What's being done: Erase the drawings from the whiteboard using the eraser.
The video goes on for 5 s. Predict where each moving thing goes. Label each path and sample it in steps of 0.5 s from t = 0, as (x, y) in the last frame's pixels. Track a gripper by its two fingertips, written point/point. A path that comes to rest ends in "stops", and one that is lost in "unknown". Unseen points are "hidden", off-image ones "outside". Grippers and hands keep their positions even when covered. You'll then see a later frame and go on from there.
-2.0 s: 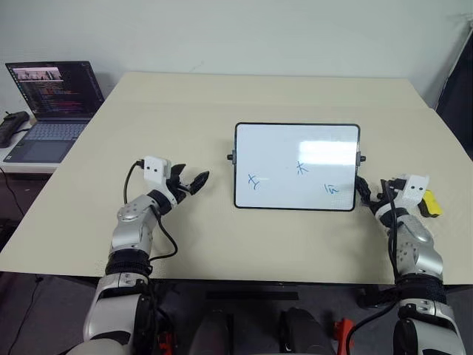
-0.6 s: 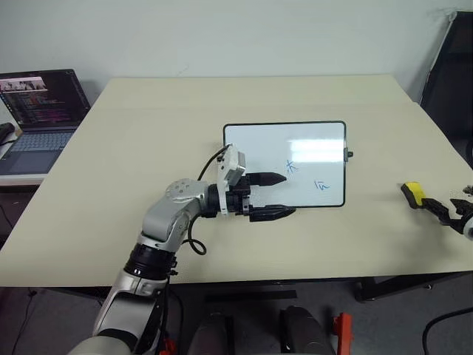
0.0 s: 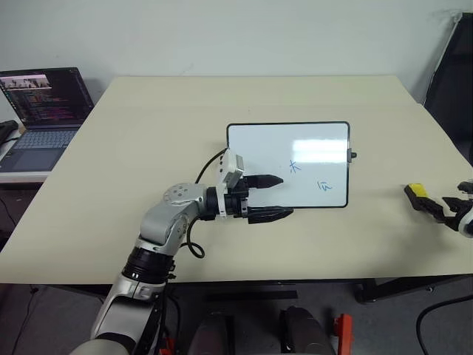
yellow and black eraser: (417, 197) (420, 190) (430, 172) (275, 144) (263, 165) (269, 163) (259, 163) (251, 191) (273, 155) (313, 121) (306, 148)
left gripper: (284, 180)/(294, 210) (279, 179)/(290, 208) (251, 172)/(263, 199) (212, 175)/(228, 197) (221, 182)/(238, 204) (232, 180)/(249, 204) (236, 186)/(252, 211) (234, 188)/(249, 213) (234, 187)/(250, 212) (237, 185)/(253, 210) (250, 182)/(265, 209)
right gripper: (415, 197)/(442, 197) (421, 193)/(432, 191) (431, 180)/(443, 176) (271, 152)/(286, 140) (257, 171)/(270, 160) (263, 169)/(276, 159) (255, 170)/(266, 159) (249, 197)/(256, 186) (273, 163)/(282, 152) (311, 129)/(324, 119) (304, 155)/(316, 146)

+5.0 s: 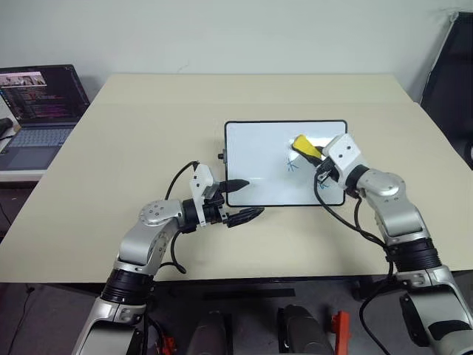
yellow and black eraser: (306, 148) (292, 163) (284, 170) (290, 172) (356, 141) (340, 173) (333, 183) (336, 181) (392, 184) (433, 189) (424, 190)
left gripper: (250, 182)/(265, 209) (252, 180)/(267, 206) (255, 177)/(270, 204) (258, 176)/(273, 203) (263, 175)/(276, 202) (267, 177)/(280, 205) (267, 177)/(280, 205) stops
right gripper: (304, 155)/(316, 146) (291, 170)/(301, 161) (283, 177)/(292, 168) (289, 179)/(300, 171) (356, 152)/(368, 143) (340, 181)/(352, 174) (331, 190)/(344, 183) (333, 189)/(346, 181) (390, 192)/(403, 186) (433, 195)/(446, 192) (423, 195)/(436, 192)

